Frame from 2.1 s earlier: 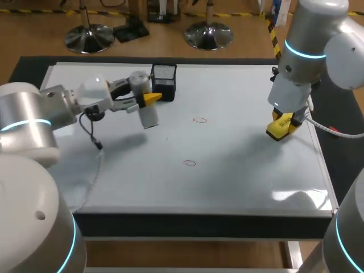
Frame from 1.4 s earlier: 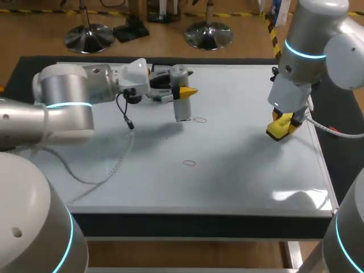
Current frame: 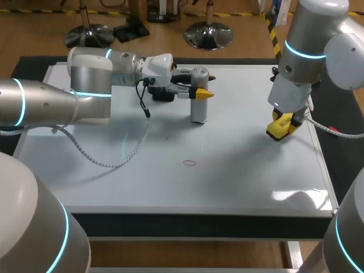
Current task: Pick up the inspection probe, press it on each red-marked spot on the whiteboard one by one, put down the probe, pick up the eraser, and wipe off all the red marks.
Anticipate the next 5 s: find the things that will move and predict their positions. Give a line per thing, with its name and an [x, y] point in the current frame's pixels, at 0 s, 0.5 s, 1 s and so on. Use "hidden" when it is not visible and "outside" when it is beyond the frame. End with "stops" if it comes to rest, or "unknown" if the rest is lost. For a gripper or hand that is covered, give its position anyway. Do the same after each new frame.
gray inspection probe: [199, 95] [199, 95] [199, 95] [201, 95] [203, 80] [200, 63] [200, 47] [202, 42] stops
yellow whiteboard eraser: [283, 125] [283, 125] [283, 125] [283, 125] [283, 125] [283, 125] [283, 125] [283, 125] [270, 125] [253, 124] [237, 124]
robot's left gripper: [210, 84] [211, 84] [211, 84] [211, 84] [214, 71] [211, 52] [212, 35] [213, 30] stops
robot's right gripper: [284, 126] [284, 126] [284, 126] [284, 126] [284, 126] [284, 126] [284, 126] [284, 126] [284, 126] [276, 124] [238, 123]

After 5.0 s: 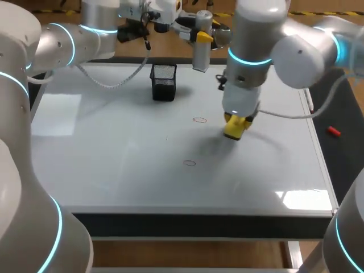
gray inspection probe: [202, 41] [202, 41] hidden hidden hidden hidden [202, 41] [202, 41] [202, 41] [203, 42] [204, 49]
yellow whiteboard eraser: [237, 124] [208, 123] [192, 121] [190, 122] [198, 121] [213, 119] [226, 112] [257, 110] [273, 110] stops
robot's left gripper: [214, 30] [214, 30] [214, 30] [214, 30] [214, 30] [214, 30] [214, 30] [214, 30] [214, 30] [214, 30] [215, 40]
robot's right gripper: [238, 123] [207, 123] [191, 121] [190, 123] [199, 123] [211, 122] [228, 112] [262, 108] [274, 110] stops

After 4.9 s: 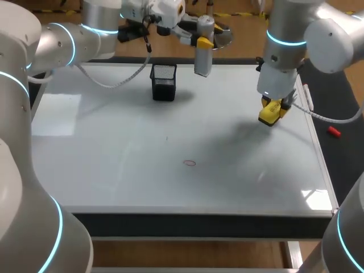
gray inspection probe: [204, 46] [204, 59] [205, 81] [200, 111] [195, 125] [192, 134] [191, 138] [191, 140] [191, 139] [191, 138] [179, 116]
robot's left gripper: [216, 36] [215, 52] [215, 74] [210, 106] [205, 121] [203, 128] [201, 134] [201, 134] [201, 134] [201, 133] [194, 113]

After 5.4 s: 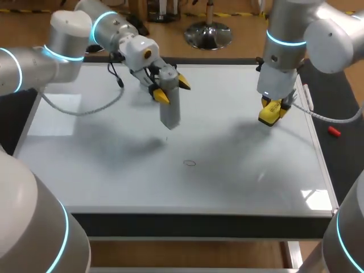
gray inspection probe: [169, 98] [150, 85] [133, 75] [124, 73] stops
yellow whiteboard eraser: [274, 111] [274, 111] [274, 111] [274, 111] [274, 111] [266, 115] [242, 132] [213, 152] [189, 160] [176, 162] [181, 163]
robot's left gripper: [179, 92] [157, 76] [140, 67] [130, 66] stops
robot's right gripper: [274, 111] [274, 111] [274, 111] [274, 111] [274, 111] [269, 111] [246, 129] [213, 154] [188, 161] [174, 162] [181, 163]

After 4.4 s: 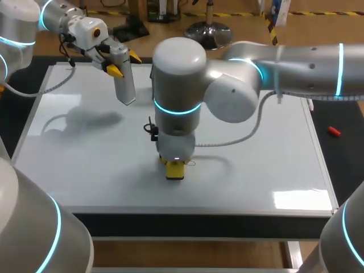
yellow whiteboard eraser: [175, 162] [179, 163] [196, 162] [207, 161] [211, 153] [213, 144] [214, 133] [214, 121] [214, 111] [213, 101] [212, 92]
robot's right gripper: [175, 162] [179, 163] [195, 163] [208, 162] [212, 149] [214, 142] [214, 141] [214, 123] [215, 99] [212, 90] [212, 90]

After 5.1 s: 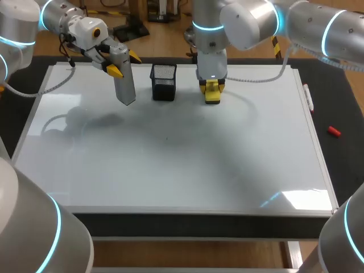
gray inspection probe: [123, 75] [123, 75] [123, 75] [123, 75] [123, 75] [123, 75] [123, 75] [125, 66] [127, 55] [132, 46] [146, 45]
robot's left gripper: [130, 66] [130, 66] [130, 66] [130, 66] [130, 66] [130, 66] [130, 66] [132, 60] [130, 48] [140, 32] [155, 29]
robot's right gripper: [213, 91] [214, 90] [224, 85] [227, 66] [222, 42] [224, 34] stops

